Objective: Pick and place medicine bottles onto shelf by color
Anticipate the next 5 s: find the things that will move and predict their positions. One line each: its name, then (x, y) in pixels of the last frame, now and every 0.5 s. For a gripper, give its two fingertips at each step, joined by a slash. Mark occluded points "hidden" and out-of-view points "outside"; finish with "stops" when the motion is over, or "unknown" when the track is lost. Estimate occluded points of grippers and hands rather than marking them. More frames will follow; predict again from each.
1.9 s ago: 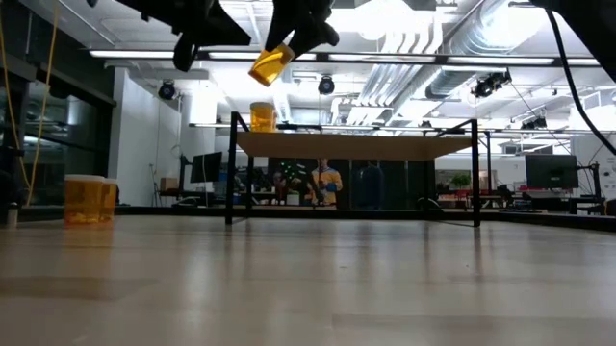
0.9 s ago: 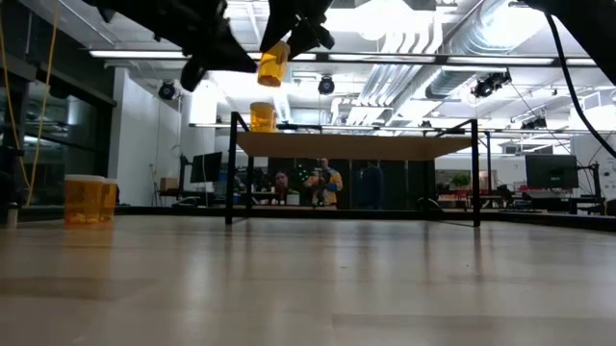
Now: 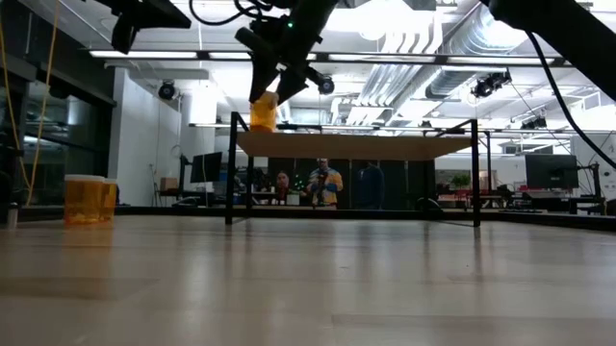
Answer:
robot's left gripper: (191, 25)/(191, 25) (193, 26)/(193, 26) (193, 26)/(193, 26) (192, 26)/(192, 26) (193, 20)/(193, 20) outside outside stops
robot's right gripper: (256, 103)/(272, 109) (257, 105)/(273, 109) (253, 104)/(273, 110) (264, 99)/(284, 104) (312, 59)/(322, 65) (361, 32)/(369, 48) (493, 21)/(506, 56) outside outside outside outside

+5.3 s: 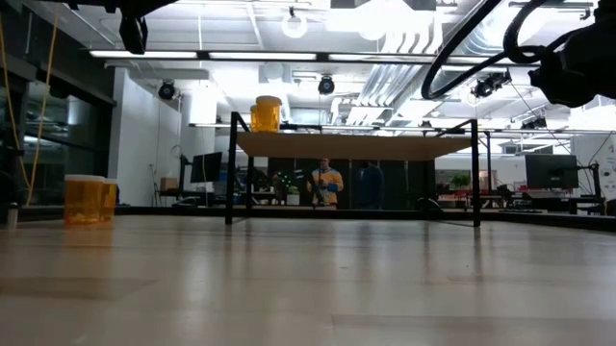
amber pill bottle with white cap: hidden (393, 19) (353, 36) (313, 52) (311, 53) (308, 55) (298, 98) (295, 121) stops
robot's left gripper: outside outside (202, 2)/(202, 2) (273, 20)/(273, 20) (298, 35)/(298, 35) (252, 23)/(252, 23) outside stops
robot's right gripper: outside (552, 46)/(563, 69) (334, 20)/(346, 35) (315, 31)/(324, 45) (304, 25)/(313, 40) (303, 39)/(313, 48) (286, 92)/(298, 95) (281, 111)/(295, 114) stops

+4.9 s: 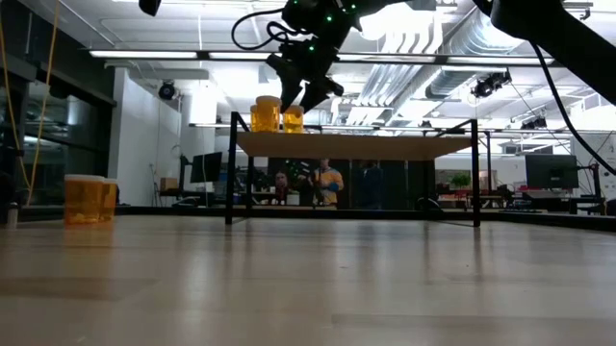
robot's right gripper: (282, 112)/(296, 116) (281, 112)/(296, 116) (282, 112)/(296, 116) (281, 112)/(296, 116) (278, 111)/(299, 117) (288, 95)/(307, 101) (317, 45)/(331, 62) outside outside outside outside

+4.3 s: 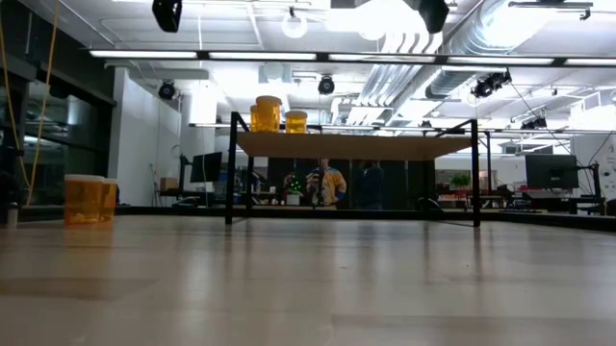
amber pill bottle with white cap: hidden hidden hidden hidden hidden hidden hidden hidden (209, 11) (306, 22) (310, 39)
robot's left gripper: outside outside outside outside outside outside outside outside outside (309, 26)/(310, 19) (308, 36)/(311, 30)
robot's right gripper: outside outside outside outside (392, 2)/(392, 2) (393, 2)/(393, 2) (393, 4)/(393, 4) (395, 8)/(395, 8) outside (339, 17)/(339, 17) (324, 51)/(324, 51)

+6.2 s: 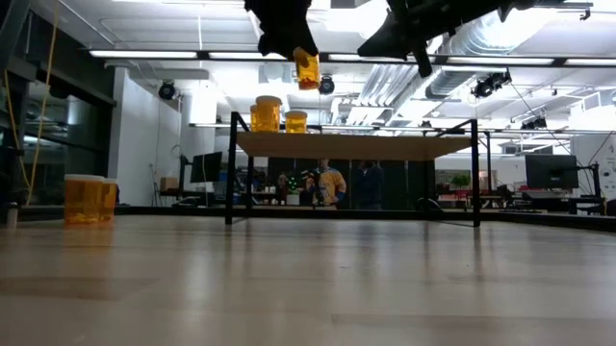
amber pill bottle with white cap: (307, 68) (305, 85) (303, 101) (301, 115) (299, 122) stops
robot's left gripper: (308, 64)/(315, 54) (305, 70)/(312, 61) (299, 88)/(306, 81) (303, 109)/(310, 106) (299, 115)/(307, 113) (299, 115)/(308, 112) (299, 115)/(310, 111) (298, 97)/(309, 91) (294, 34)/(304, 18) outside outside
robot's right gripper: (358, 54)/(358, 54) (360, 60)/(360, 60) (363, 67)/(363, 67) (363, 68)/(363, 68) (363, 68)/(363, 68) (363, 68)/(363, 68) (364, 71)/(364, 71) (364, 72)/(365, 72) (364, 72)/(364, 72) (352, 67)/(352, 67) (327, 118)/(327, 118)

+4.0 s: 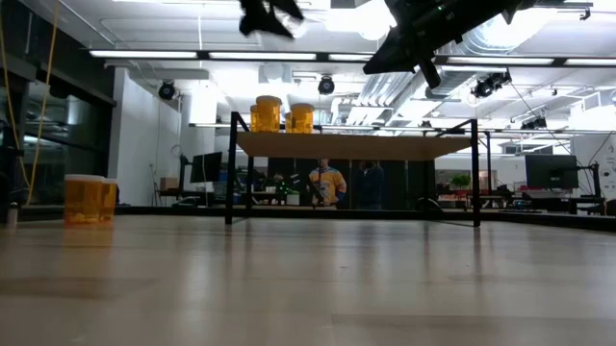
robot's left gripper: (294, 34)/(304, 18) outside outside outside outside outside outside outside outside outside outside
robot's right gripper: (364, 72)/(364, 72) (352, 67)/(352, 67) (327, 118)/(327, 118) (316, 117)/(316, 117) (310, 111)/(310, 111) (312, 113)/(312, 113) (309, 111)/(309, 111) (289, 121)/(289, 121) (281, 111)/(281, 111) (278, 101)/(278, 101) (347, 37)/(347, 37)

